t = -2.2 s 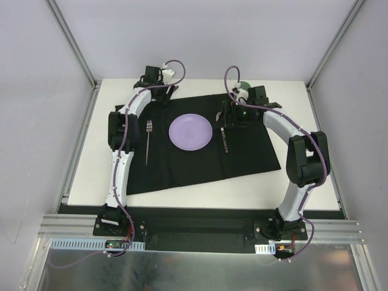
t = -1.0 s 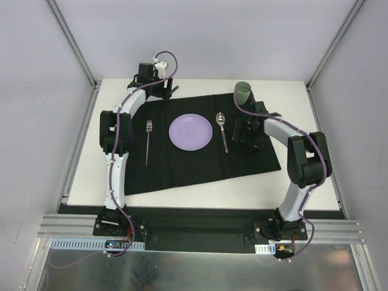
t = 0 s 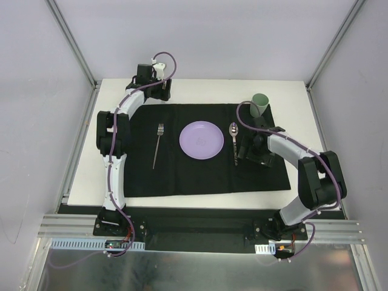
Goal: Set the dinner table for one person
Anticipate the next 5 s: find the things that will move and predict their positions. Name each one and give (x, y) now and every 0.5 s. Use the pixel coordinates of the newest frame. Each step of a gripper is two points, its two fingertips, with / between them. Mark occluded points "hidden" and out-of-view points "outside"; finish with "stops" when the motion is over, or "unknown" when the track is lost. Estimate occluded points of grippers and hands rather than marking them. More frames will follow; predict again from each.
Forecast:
robot's left gripper: (157, 92)/(170, 96) (159, 89)/(173, 93) (163, 86)/(175, 91) (161, 93)/(171, 99) (154, 94)/(165, 100) (156, 96)/(162, 99) (155, 98)/(162, 102) (152, 99)/(159, 103) (147, 100)/(154, 103) (140, 100)/(148, 102) (141, 99)/(150, 102)
robot's right gripper: (242, 161)/(261, 167) (228, 145)/(246, 147) (226, 144)/(244, 145) (226, 145)/(244, 145) (227, 144)/(245, 144) (228, 143)/(246, 144) (228, 140)/(246, 141) stops

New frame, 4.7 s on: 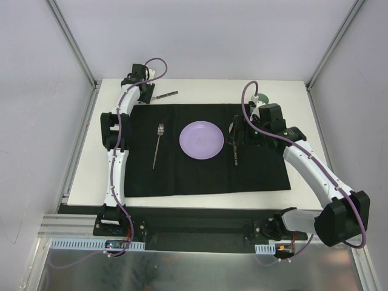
robot's left gripper: (139, 100)/(147, 103) (147, 95)/(157, 98) (159, 90)/(170, 91) (162, 92)/(172, 90) (160, 92)/(170, 89) (155, 94)/(165, 91) (153, 96)/(163, 93) (152, 97)/(162, 96) (158, 97)/(166, 101) (160, 98)/(164, 101) (156, 99)/(157, 100)

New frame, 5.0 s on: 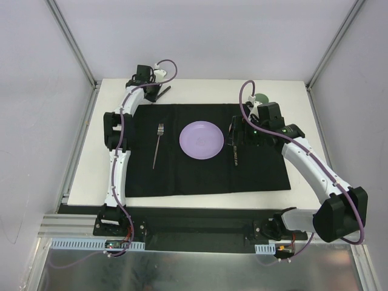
silver table knife: (156, 98) (152, 99) (151, 97) (151, 97) (151, 97) (151, 97) (151, 97) (149, 97) (147, 96) stops
robot's left gripper: (155, 99)/(156, 100) (152, 100)/(152, 100) (150, 97)/(151, 97) (152, 89)/(152, 89) (148, 88)/(157, 93) (147, 95)/(155, 100) (143, 95)/(151, 100) (146, 98)/(146, 99) (145, 98)/(146, 99) (148, 99)/(148, 99) (143, 88)/(152, 93)

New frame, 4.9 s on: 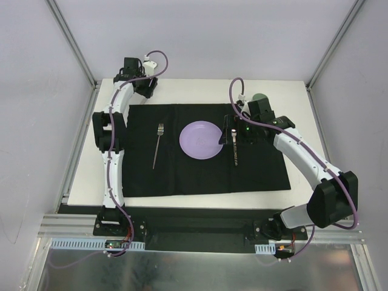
robot's left gripper: (143, 89)/(152, 94) (142, 92)/(151, 97) (147, 92)/(153, 96) (142, 91)/(148, 95) (140, 90)/(146, 93) (141, 92)/(148, 95) (142, 93)/(147, 96) (144, 95)/(145, 95) (140, 91)/(151, 95) (140, 90)/(149, 93) (138, 88)/(141, 87)

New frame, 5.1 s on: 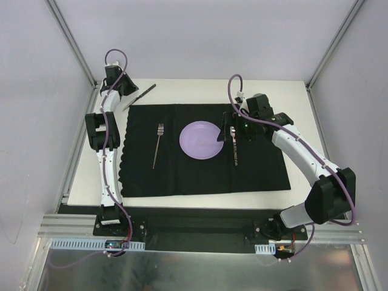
silver table knife: (140, 97) (140, 97) (142, 101) (143, 105) (143, 105) (144, 104) (145, 103) (144, 102) (144, 100) (145, 97) (146, 95)
robot's left gripper: (138, 88)/(139, 88) (141, 91)/(142, 91) (142, 98)/(142, 98) (142, 102)/(143, 101) (137, 83)/(146, 81) (149, 99)/(159, 103) (147, 95)/(155, 101) (148, 98)/(153, 101) (150, 101)/(154, 104) (152, 102)/(152, 103) (151, 92)/(151, 92)

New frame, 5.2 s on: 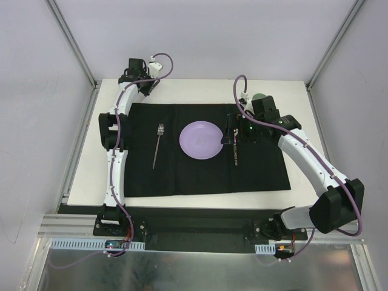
silver table knife: (146, 93) (152, 81) (176, 96) (201, 133) (219, 150) (222, 165) (223, 169) stops
robot's left gripper: (151, 90)/(151, 90) (155, 64)/(155, 65) (181, 94)/(181, 94) (209, 127)/(209, 127) (230, 149)/(230, 150) (232, 163)/(232, 165) (232, 157)/(238, 175) (218, 135)/(230, 153) (161, 125)/(180, 131) (137, 121)/(156, 120) (141, 123)/(159, 121)
robot's right gripper: (222, 142)/(239, 141) (220, 142)/(238, 141) (230, 131)/(249, 130) (250, 131)/(271, 129) (253, 145)/(274, 143) (256, 150)/(277, 148) (257, 150)/(278, 148) (257, 142)/(278, 142) (243, 147)/(261, 148) (247, 141)/(254, 142) (249, 145)/(249, 145)

